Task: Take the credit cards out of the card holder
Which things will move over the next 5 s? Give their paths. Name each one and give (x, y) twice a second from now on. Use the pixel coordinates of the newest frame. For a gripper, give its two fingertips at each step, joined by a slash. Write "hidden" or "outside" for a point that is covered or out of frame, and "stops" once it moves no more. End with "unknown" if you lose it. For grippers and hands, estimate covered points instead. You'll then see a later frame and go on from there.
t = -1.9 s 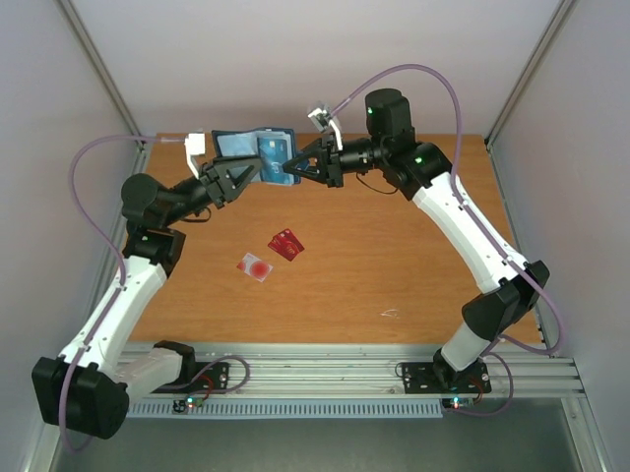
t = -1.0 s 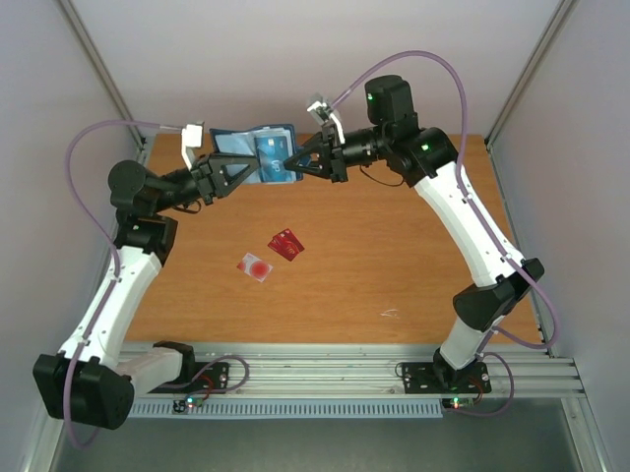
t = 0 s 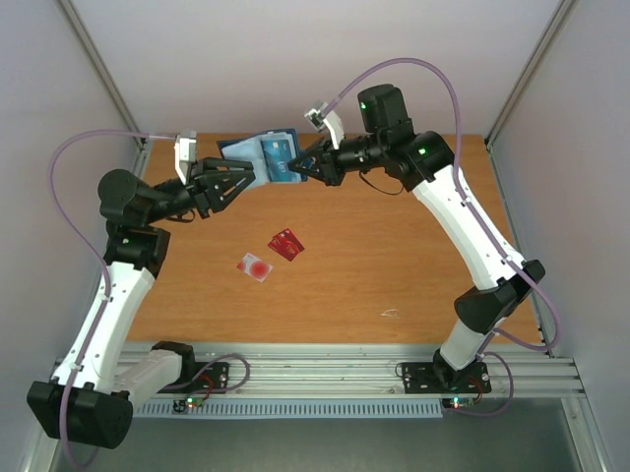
blue card holder: (262, 159) (257, 165) (257, 167) (256, 163) (251, 147) (260, 156) (269, 174) (264, 185) (264, 183) (274, 181) (304, 163)
blue VIP credit card: (279, 160) (275, 166) (274, 169) (274, 165) (268, 148) (282, 157) (290, 172) (284, 182) (281, 179) (291, 178) (312, 164)
robot's left gripper: (250, 165)/(252, 174) (255, 162)/(258, 167) (253, 162)/(258, 166) (261, 160)/(264, 165) (276, 180)/(274, 187) (248, 163)/(253, 174) (237, 172)/(255, 188) (259, 186)/(259, 187) (261, 187)/(261, 188) (252, 179)/(257, 186) (228, 172)/(239, 177)
robot's right gripper: (290, 166)/(290, 166) (284, 174)/(284, 174) (284, 176)/(284, 176) (287, 173)/(287, 173) (273, 159)/(273, 158) (294, 161)/(294, 161) (305, 179)/(305, 179) (295, 190)/(295, 187) (282, 182)/(283, 178) (288, 184)/(288, 184) (316, 167)/(317, 166)

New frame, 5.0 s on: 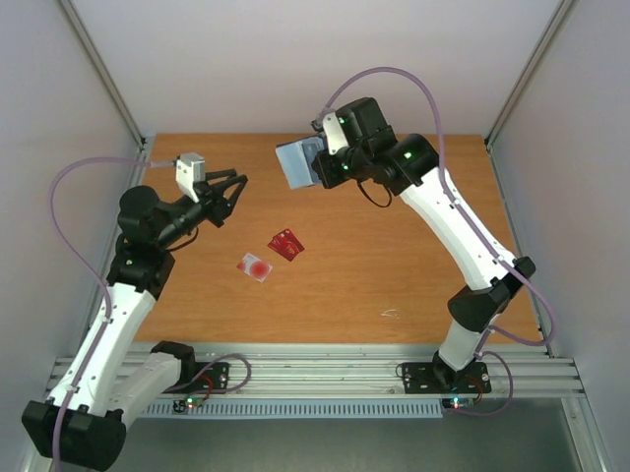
blue card holder: (307, 161) (283, 174) (263, 184) (261, 181) (258, 171) (262, 178) (265, 182) (265, 182) (289, 169) (327, 156) (325, 161)
blue VIP credit card: (314, 162) (294, 174) (278, 183) (275, 182) (271, 172) (276, 180) (276, 185) (277, 185) (268, 178) (245, 183) (228, 221)
robot's left gripper: (236, 172)/(246, 178) (269, 185)/(274, 189) (262, 182)/(266, 185) (262, 180)/(266, 184) (261, 170)/(261, 170) (262, 181)/(262, 181) (262, 183)/(262, 184) (262, 185)/(262, 185) (254, 178)/(254, 178) (232, 183)/(233, 183) (216, 225)/(216, 224)
robot's right gripper: (314, 166)/(315, 166) (278, 181)/(279, 181) (275, 189)/(276, 188) (272, 187)/(272, 187) (270, 175)/(271, 174) (287, 180)/(290, 174) (293, 176)/(293, 176) (293, 176)/(293, 176) (317, 164)/(317, 164) (352, 154)/(352, 154) (346, 159)/(346, 159)

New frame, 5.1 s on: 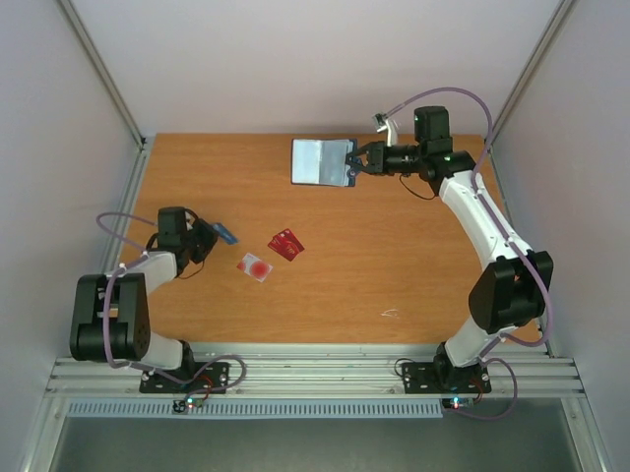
blue card holder: (324, 162) (325, 172) (326, 182) (327, 192) (295, 199) (291, 195) (279, 196) (267, 194) (267, 188) stops
blue VIP credit card: hidden hidden hidden hidden (293, 198) (302, 194) (291, 196) (280, 196) (281, 189) stops
robot's left gripper: (216, 233)/(216, 233) (208, 250)/(216, 239) (209, 218)/(226, 202) (233, 197)/(252, 202) (244, 204)/(267, 211) (209, 172)/(242, 184) (274, 199)/(281, 210) (270, 196)/(275, 205) (271, 194)/(272, 195) stops
robot's right gripper: (344, 160)/(344, 160) (342, 158)/(342, 158) (322, 176)/(322, 175) (335, 183)/(335, 183) (299, 201)/(299, 201) (317, 183)/(317, 183) (292, 195)/(292, 195) (288, 191)/(288, 191) (288, 185)/(288, 185) (291, 186)/(292, 184) (297, 198)/(298, 195)

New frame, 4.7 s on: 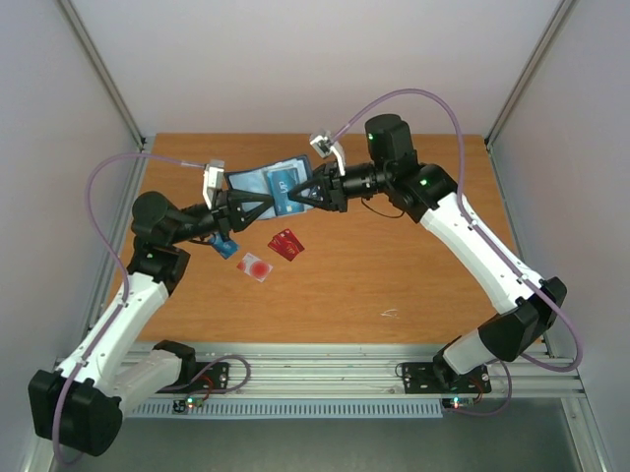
blue card holder: (271, 188) (268, 187) (270, 191) (268, 189) (268, 189) (270, 190) (276, 183) (274, 181) (276, 182) (280, 183) (283, 185)
robot's left gripper: (272, 199)/(272, 199) (268, 198)/(268, 198) (268, 201)/(268, 201) (265, 199)/(265, 199) (265, 200)/(265, 200) (267, 201)/(267, 201) (271, 197)/(273, 202) (275, 195)/(278, 205) (275, 199)/(275, 199) (267, 191)/(267, 191) (264, 186)/(268, 191)
robot's right gripper: (290, 195)/(291, 193) (300, 198)/(300, 196) (303, 201)/(303, 200) (303, 196)/(303, 190) (301, 192)/(301, 191) (302, 192)/(302, 192) (302, 189)/(302, 189) (300, 186)/(300, 186) (301, 184)/(301, 184) (304, 189)/(304, 189) (303, 192)/(303, 192)

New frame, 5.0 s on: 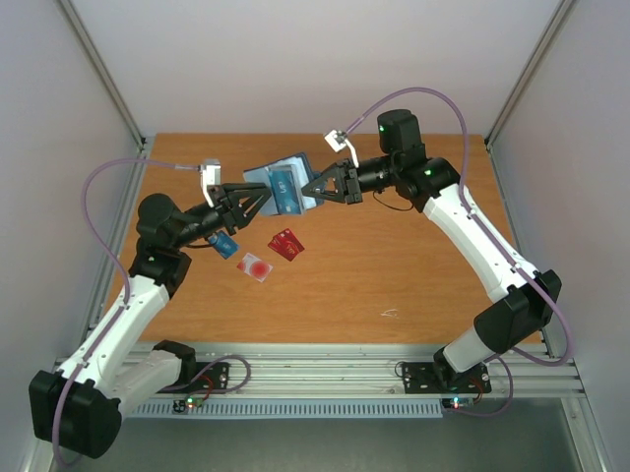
robot's left gripper: (264, 186)/(269, 191) (275, 191)/(279, 196) (275, 186)/(278, 191) (278, 184)/(278, 184) (278, 189)/(278, 189) (278, 189)/(278, 190) (278, 197)/(278, 197) (275, 197)/(275, 197) stops

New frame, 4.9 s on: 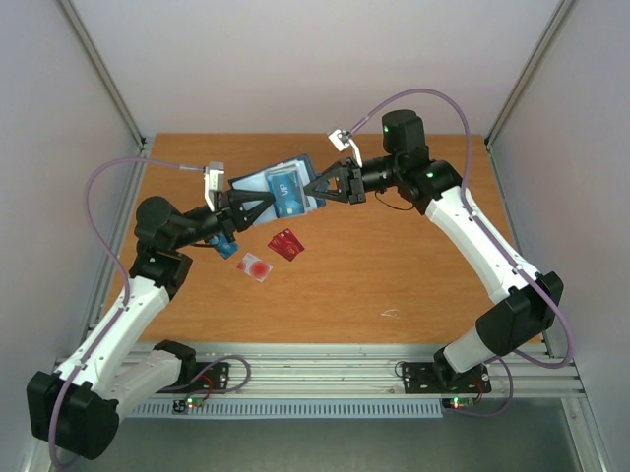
blue card holder: (277, 189) (299, 177) (314, 169) (314, 170) (310, 170) (310, 172) (310, 174) (307, 189) (301, 204) (275, 212) (257, 217)
blue VIP credit card: (286, 194) (272, 185) (231, 194) (217, 232) (221, 242) (221, 243) (220, 245) (220, 245) (220, 245) hidden hidden
robot's left gripper: (272, 195)/(272, 195) (263, 189)/(263, 189) (223, 191)/(223, 191) (209, 238)/(209, 238) (213, 243)/(213, 243) (210, 243)/(210, 242) (194, 263)/(202, 249) (226, 211)/(243, 205) (245, 211)/(265, 216) (240, 207)/(257, 213) (253, 203)/(256, 213)
robot's right gripper: (307, 190)/(307, 190) (322, 180)/(322, 180) (341, 171)/(341, 171) (337, 173)/(337, 173) (332, 172)/(332, 172) (332, 173)/(332, 173) (332, 173)/(332, 173) (315, 187)/(315, 187) (308, 206)/(308, 205) (280, 218)/(280, 218) (286, 209)/(286, 209)

